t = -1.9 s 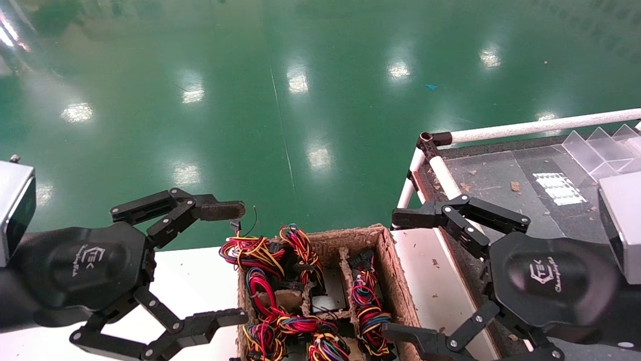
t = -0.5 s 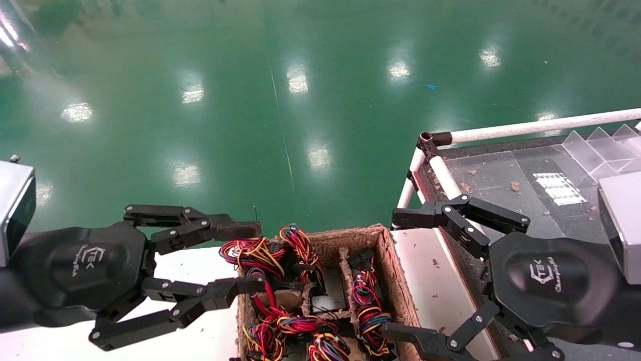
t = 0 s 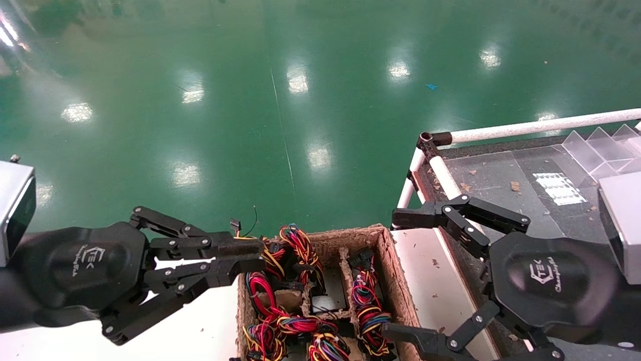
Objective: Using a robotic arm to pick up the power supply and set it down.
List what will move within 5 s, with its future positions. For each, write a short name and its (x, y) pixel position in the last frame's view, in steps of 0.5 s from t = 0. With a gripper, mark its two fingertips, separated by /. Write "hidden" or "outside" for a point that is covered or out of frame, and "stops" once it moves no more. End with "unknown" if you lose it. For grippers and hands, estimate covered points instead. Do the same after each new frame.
grey power supply with coloured cables: (375, 331) (375, 331) (375, 331) (375, 331) (375, 331) (375, 331) (375, 331) (374, 333) (376, 322) (377, 296) (388, 248)
robot's left gripper: (214, 257)/(215, 240) (215, 251)/(216, 245) (214, 259)/(215, 238) (206, 280)/(209, 221) (194, 297)/(201, 210) (191, 302)/(199, 207) stops
robot's right gripper: (382, 313)/(390, 227) (382, 313)/(390, 227) (380, 303)/(390, 229) (383, 319)/(392, 260) (385, 332)/(388, 277) (381, 339)/(382, 291) (379, 327)/(379, 300) (375, 319)/(375, 310) (376, 292)/(376, 286) (375, 247)/(376, 240) (388, 189)/(389, 182)

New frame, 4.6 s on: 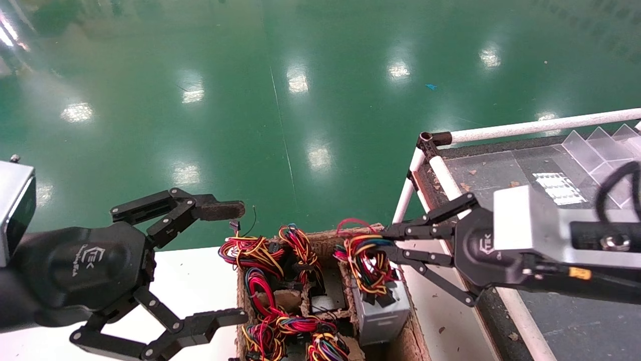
grey power supply with coloured cables: (377, 290) (391, 237) (406, 185) (481, 129) (519, 136) (489, 151) (470, 141) (465, 139) (462, 139) stops
robot's right gripper: (375, 238)/(376, 231) (393, 175)/(395, 167) (431, 103)/(434, 96) (530, 52)/(535, 45) (552, 85)/(556, 81) (503, 88)/(506, 84) (479, 74)/(482, 70) (480, 74)/(484, 68) (479, 95)/(490, 78) (479, 98)/(505, 65) (452, 127)/(484, 86)

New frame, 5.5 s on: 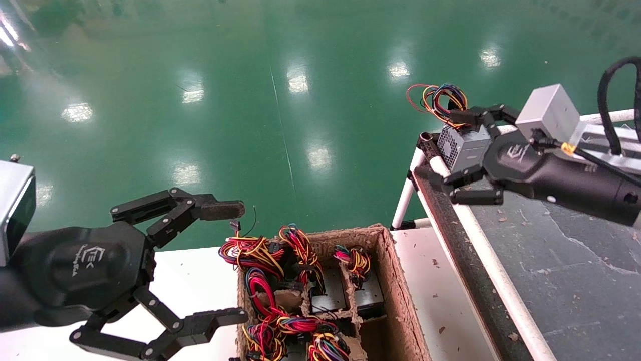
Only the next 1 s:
robot's right gripper: (419, 167)/(446, 124) (393, 216)/(414, 163) (381, 288)/(393, 212)

